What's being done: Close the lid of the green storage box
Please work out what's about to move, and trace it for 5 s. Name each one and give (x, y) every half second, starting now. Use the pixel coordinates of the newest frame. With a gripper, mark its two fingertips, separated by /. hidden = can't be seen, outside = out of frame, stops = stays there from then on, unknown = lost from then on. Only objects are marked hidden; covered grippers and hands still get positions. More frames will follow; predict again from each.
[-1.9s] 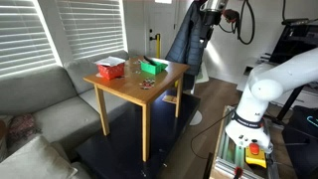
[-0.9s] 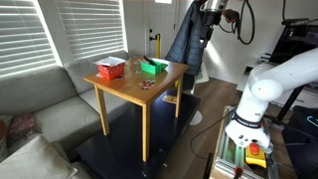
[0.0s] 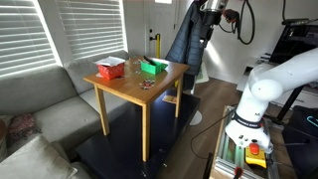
gripper: (204, 48)/(200, 48) (204, 48)/(200, 48) (204, 48)/(200, 48) (195, 50)/(190, 50) (182, 54)/(177, 53) (172, 58)/(168, 56) (169, 59)/(164, 57) (167, 59)/(163, 56) (165, 61)/(161, 57) (165, 64)/(161, 59) (163, 67)/(160, 61)

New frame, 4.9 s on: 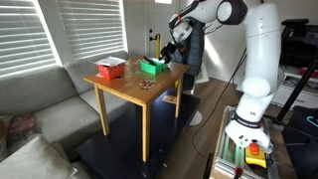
green storage box with hinged lid: (153, 66) (152, 66) (151, 66) (150, 66) (150, 65) (149, 64) (148, 64) (147, 64) (146, 64) stops
gripper: (163, 67)/(160, 61) (161, 66)/(158, 60) (160, 64)/(157, 57) (159, 61)/(156, 52) (159, 58)/(157, 49) (158, 56)/(156, 46) (156, 54)/(155, 43) (153, 53)/(151, 42) (149, 52)/(146, 41) (144, 54)/(142, 42) (142, 55)/(140, 42)

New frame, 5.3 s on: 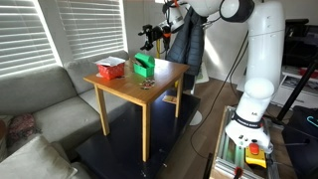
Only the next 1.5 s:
gripper: (142, 50)/(140, 37) (153, 45)/(150, 33) (172, 46)/(170, 39) (175, 46)/(175, 40)

